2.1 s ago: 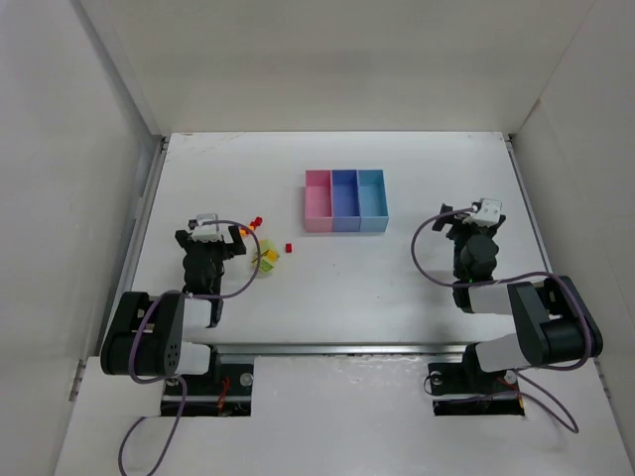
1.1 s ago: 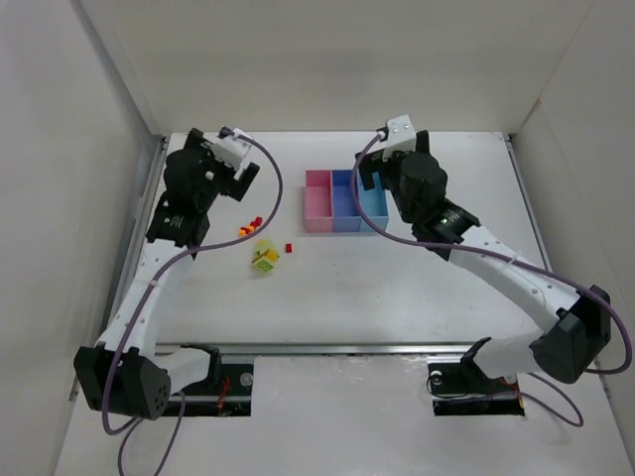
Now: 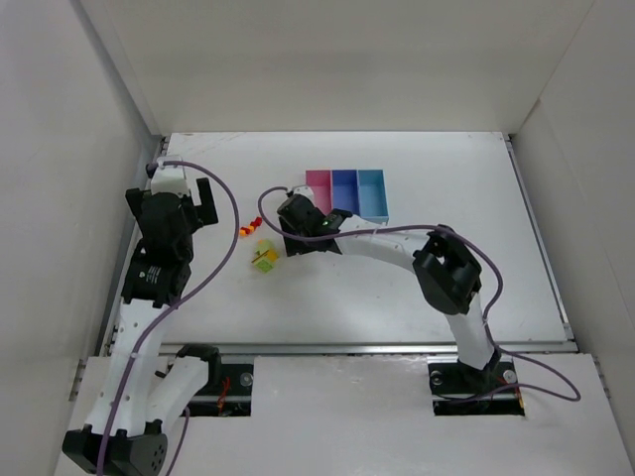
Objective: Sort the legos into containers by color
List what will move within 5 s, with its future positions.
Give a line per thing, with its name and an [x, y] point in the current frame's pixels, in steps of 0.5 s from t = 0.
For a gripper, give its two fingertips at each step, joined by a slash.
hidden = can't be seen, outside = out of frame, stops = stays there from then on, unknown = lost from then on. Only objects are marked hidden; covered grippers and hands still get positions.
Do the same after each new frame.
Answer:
small red lego brick: hidden hidden hidden hidden hidden [376, 189] [378, 206] [378, 212] stops
small red lego brick: [258, 220] [258, 220] [258, 220] [258, 220] [258, 220] [258, 220] hidden hidden [263, 218] [278, 177] [326, 175]
robot's left gripper: [156, 203]/[202, 196] [156, 207]/[201, 200] [156, 209]/[201, 202] [183, 204]/[226, 207] [237, 166]/[269, 181] [247, 203]/[270, 220] [239, 219]/[261, 235] [247, 226]/[260, 234] [254, 226]/[257, 228] [267, 182]/[270, 185] [316, 175]/[318, 180]
robot's right gripper: [291, 247]/[308, 243] [282, 245]/[298, 242] [291, 246]/[294, 245] [288, 224]/[292, 223] [366, 172]/[371, 172] [368, 183]/[386, 183] [365, 183]/[385, 183] [367, 179]/[387, 178] [366, 178]/[387, 177] [347, 159]/[369, 157] [342, 159]/[351, 159]

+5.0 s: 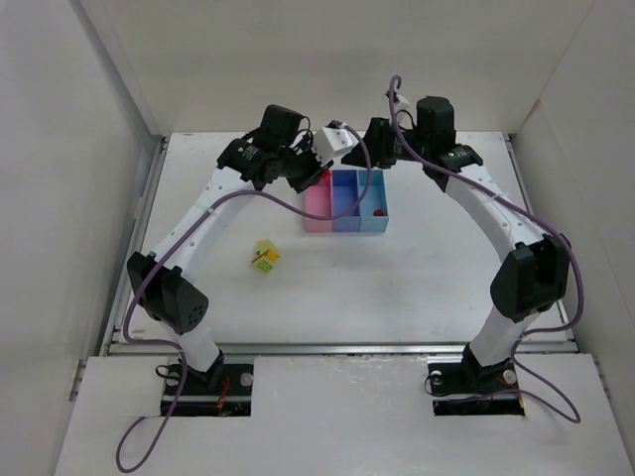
small red lego brick: [325, 175] [328, 178] hidden hidden hidden hidden hidden [372, 199] stops
small orange lego brick: hidden hidden hidden hidden hidden hidden hidden hidden [248, 217] hidden [311, 273]
robot's left gripper: [316, 175]/[318, 180] [317, 180]/[320, 184] [316, 181]/[319, 185] [316, 180]/[318, 185] [315, 182]/[318, 187] [294, 198]/[297, 202] [292, 202]/[295, 206] [288, 207]/[291, 211] [254, 214]/[258, 217] [319, 264]/[321, 269] [323, 265]/[330, 279]
robot's right gripper: [342, 159]/[351, 159] [324, 174]/[331, 174] [322, 180]/[329, 179] [320, 182]/[323, 182] [320, 180]/[322, 180] [370, 165]/[373, 166] [376, 181]/[383, 181] [368, 185]/[387, 185] [373, 182]/[393, 182] [378, 192]/[398, 191] [383, 194]/[405, 193]

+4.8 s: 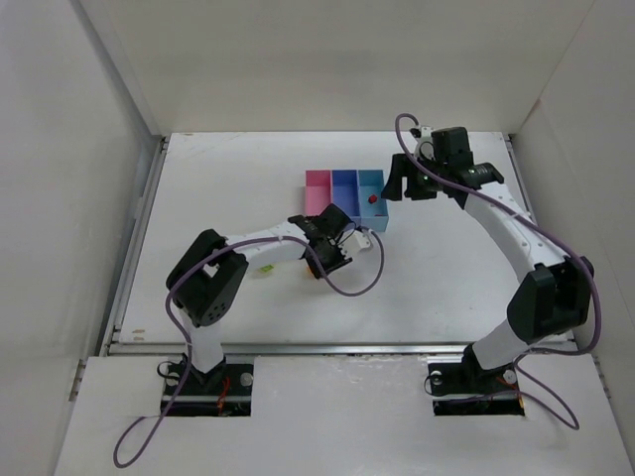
small red lego brick: hidden hidden [326, 272] hidden [614, 396] hidden hidden hidden hidden hidden hidden
small orange lego brick: hidden hidden hidden hidden [417, 256] [471, 276] [495, 285] stops
small orange lego brick: [311, 273] [312, 274] hidden hidden hidden hidden hidden hidden hidden [270, 235] [270, 235]
robot's left gripper: [322, 269]/[325, 276] [322, 263]/[331, 283] [314, 263]/[320, 275] [312, 269]/[319, 281] [314, 270]/[317, 276] [313, 269]/[316, 275] [312, 268]/[316, 274] [300, 254]/[305, 260] [276, 235]/[281, 239] [270, 229]/[276, 232] [271, 232]/[277, 235]
robot's right gripper: [382, 194]/[403, 193] [383, 194]/[405, 193] [384, 196]/[405, 195] [384, 196]/[405, 195] [383, 197]/[405, 195] [383, 200]/[405, 199] [384, 201]/[407, 200] [455, 224]/[482, 244] [497, 251]/[521, 278] [493, 269]/[507, 290] [494, 266]/[502, 281]

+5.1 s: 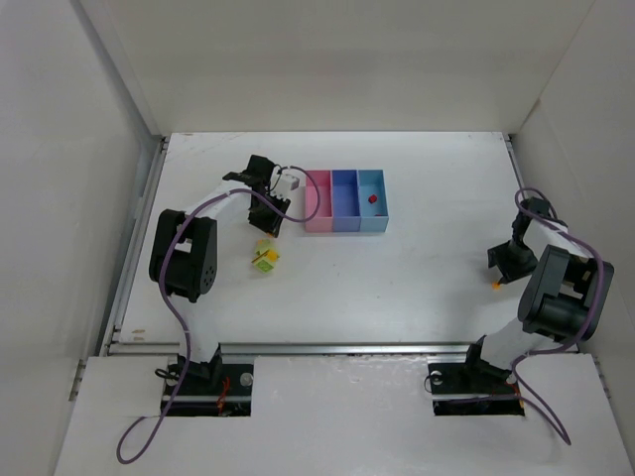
small orange lego brick: [495, 286] [495, 289] [495, 290] [495, 289] [493, 253] [480, 217] hidden hidden hidden hidden hidden
robot's right gripper: [493, 269]/[502, 284] [493, 279]/[502, 294] [490, 284]/[499, 298] [498, 287]/[501, 292] [499, 265]/[503, 270] [422, 171]/[428, 173] [336, 178]/[341, 177] stops

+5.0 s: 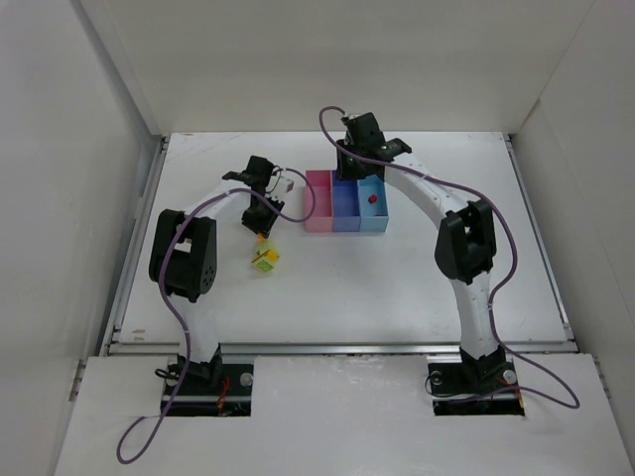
small orange lego brick: [261, 236] [261, 236] [261, 236] [264, 226] hidden hidden hidden [333, 274] hidden hidden hidden
robot's left gripper: [261, 233]/[267, 236] [261, 233]/[267, 236] [260, 233]/[267, 236] [271, 223]/[277, 227] [322, 270]/[324, 277] [325, 271]/[328, 283] [319, 269]/[322, 288] [316, 274]/[319, 292] [321, 275]/[328, 286] stops
robot's right gripper: [338, 177]/[343, 177] [339, 179]/[344, 178] [335, 185]/[353, 183] [346, 183]/[365, 182] [366, 193]/[385, 193] [373, 190]/[392, 190] [374, 191]/[393, 192] [378, 198]/[398, 198] stops

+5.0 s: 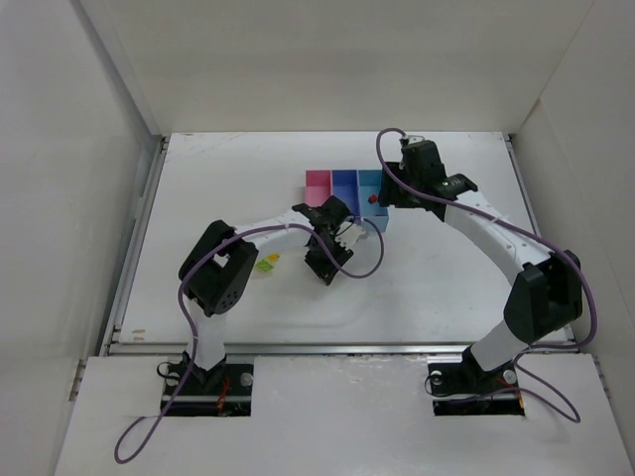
small red lego brick: hidden hidden [333, 261] [346, 208] [355, 212] [356, 213] hidden [381, 188] [374, 191] [367, 211] [367, 211]
robot's left gripper: [324, 278]/[330, 284] [324, 276]/[328, 279] [320, 267]/[323, 271] [339, 207]/[341, 212] [347, 213]/[350, 218] [349, 212]/[352, 216] [350, 215]/[353, 220] [319, 250]/[322, 254] stops
robot's right gripper: [380, 198]/[400, 199] [380, 198]/[400, 199] [390, 195]/[412, 197] [374, 194]/[392, 194] [354, 203]/[362, 202] [350, 207]/[352, 206] [356, 208]/[358, 208] [378, 181]/[381, 182] [368, 182]/[380, 184] [366, 178]/[384, 179] [429, 170]/[452, 176]

